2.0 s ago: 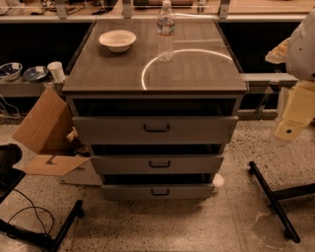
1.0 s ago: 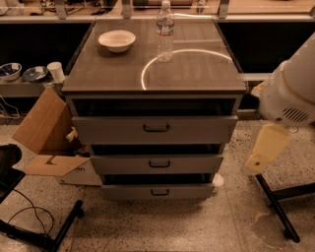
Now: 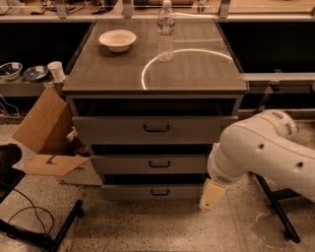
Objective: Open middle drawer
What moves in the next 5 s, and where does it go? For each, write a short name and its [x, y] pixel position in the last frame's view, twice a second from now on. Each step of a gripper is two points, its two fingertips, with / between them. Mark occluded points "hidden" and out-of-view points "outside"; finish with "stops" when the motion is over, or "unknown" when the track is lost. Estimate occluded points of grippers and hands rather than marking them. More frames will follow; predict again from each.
gray drawer with black handle: [157, 160] [157, 160] [157, 160] [157, 160] [157, 160] [157, 160] [157, 160] [157, 161] [157, 161] [157, 165] [157, 168]
robot gripper with yellow fingers: [205, 209]/[202, 201] [206, 208]/[203, 201] [208, 208]/[204, 200] [199, 200]/[197, 193] [192, 193]/[190, 187] [189, 194]/[188, 187] [188, 196]/[187, 188] [186, 190]/[185, 184] [184, 181]/[184, 176] [186, 179]/[185, 175] [187, 180]/[186, 176]

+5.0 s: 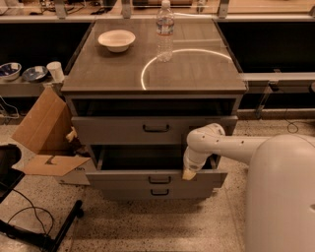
gray drawer with black handle: [157, 168] [157, 171] [157, 173] [157, 174] [157, 174] [157, 174] [157, 174] [157, 174] [157, 176] [157, 178] [157, 181]
robot gripper with yellow fingers: [187, 180]/[186, 176] [189, 186]/[188, 182] [190, 190]/[189, 186] [191, 193]/[190, 189] [191, 193]/[190, 190] [191, 193]/[190, 190] [192, 201]/[191, 191] [192, 209]/[192, 195] [194, 215]/[193, 201] [195, 215]/[194, 205] [196, 213]/[195, 207]

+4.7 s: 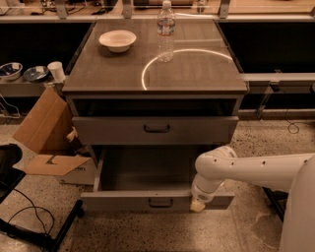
gray drawer with black handle: [157, 179] [157, 183] [158, 185] [158, 187] [157, 189] [158, 192] [158, 194] [158, 196] stops
robot gripper with yellow fingers: [195, 211]/[194, 204] [197, 214]/[196, 209] [198, 217]/[197, 212] [199, 221]/[198, 217] [201, 227]/[199, 222] [202, 234]/[201, 229] [203, 238]/[201, 233] [203, 241]/[201, 236] [203, 244]/[201, 238] [204, 246]/[202, 240] [205, 248]/[203, 242]

